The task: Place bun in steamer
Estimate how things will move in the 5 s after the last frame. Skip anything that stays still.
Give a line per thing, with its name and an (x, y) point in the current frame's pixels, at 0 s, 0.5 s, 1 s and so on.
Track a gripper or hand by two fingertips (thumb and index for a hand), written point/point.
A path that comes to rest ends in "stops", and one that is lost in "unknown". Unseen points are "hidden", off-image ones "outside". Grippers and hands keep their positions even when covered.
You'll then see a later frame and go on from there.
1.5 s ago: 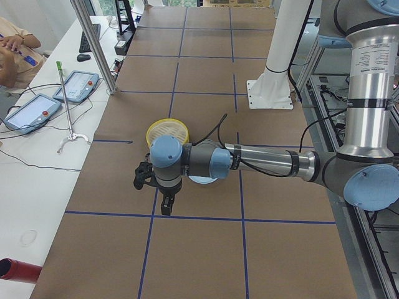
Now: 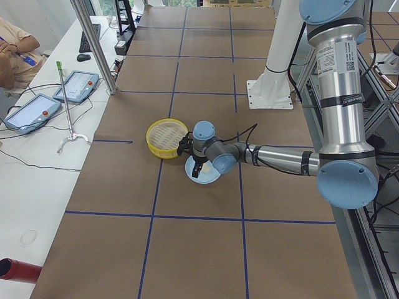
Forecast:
white bun: (204, 168) (204, 168) (204, 168) (204, 168) (204, 168) (196, 157) (186, 145) (176, 133) (171, 131) stops
black robot gripper: (195, 177)/(199, 169) (197, 175)/(201, 168) (199, 173)/(203, 166) (200, 172)/(204, 165) (200, 171)/(204, 166) (192, 161)/(195, 155) (184, 150)/(186, 144) (175, 138)/(177, 132) (169, 136)/(171, 130) stops
human hand on the left: (11, 45)/(17, 49) (11, 47)/(17, 51) (11, 50)/(17, 53) (12, 48)/(18, 52) (14, 45)/(21, 49) (14, 47)/(21, 51) (14, 49)/(22, 54) (14, 51)/(22, 57) (11, 50)/(18, 56) (9, 49)/(16, 55) (10, 48)/(17, 52)

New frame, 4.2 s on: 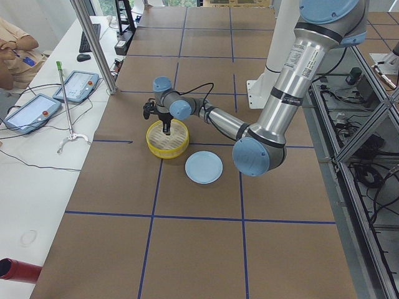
black robot gripper: (166, 135)/(168, 129) (168, 137)/(170, 131) (169, 139)/(171, 133) (170, 140)/(171, 134) (170, 141)/(171, 134) (169, 142)/(171, 135) (156, 152)/(158, 145) (144, 169)/(147, 162) (149, 190)/(152, 183) (158, 203)/(161, 196) (168, 216)/(170, 209)
human hand on the left: (9, 50)/(16, 56) (10, 48)/(16, 53) (10, 47)/(17, 50) (9, 47)/(16, 50) (8, 47)/(15, 50) (7, 47)/(14, 50) (7, 44)/(15, 47) (7, 42)/(15, 45) (8, 40)/(15, 43) (9, 40)/(16, 41) (10, 39)/(16, 40)
human hand on the right: (5, 42)/(1, 47) (6, 45)/(2, 49) (6, 47)/(2, 52) outside outside outside outside outside outside outside (6, 33)/(2, 37)

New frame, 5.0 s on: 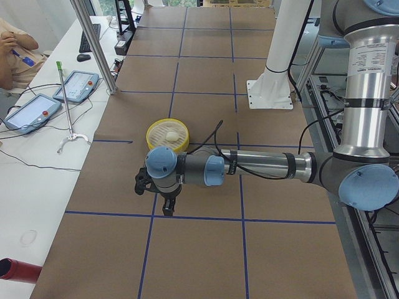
black robot gripper: (168, 216)/(170, 209) (173, 222)/(175, 215) (175, 226)/(177, 218) (173, 227)/(175, 219) (172, 227)/(174, 220) (171, 227)/(173, 219) (171, 226)/(173, 219) (171, 226)/(172, 218) stops
human hand on the left: (10, 39)/(16, 40) (8, 36)/(14, 37) (8, 35)/(14, 37) (10, 37)/(16, 38) (12, 38)/(18, 39) (12, 39)/(19, 41) (13, 40)/(20, 43) (19, 44)/(26, 47) (29, 50)/(37, 54) (40, 53)/(47, 60) (51, 56)/(56, 67)
human hand on the right: (6, 33)/(2, 37) outside outside outside (7, 34)/(3, 39) (7, 37)/(2, 42) (7, 40)/(2, 45) (16, 44)/(10, 49) (25, 47)/(18, 52) outside outside

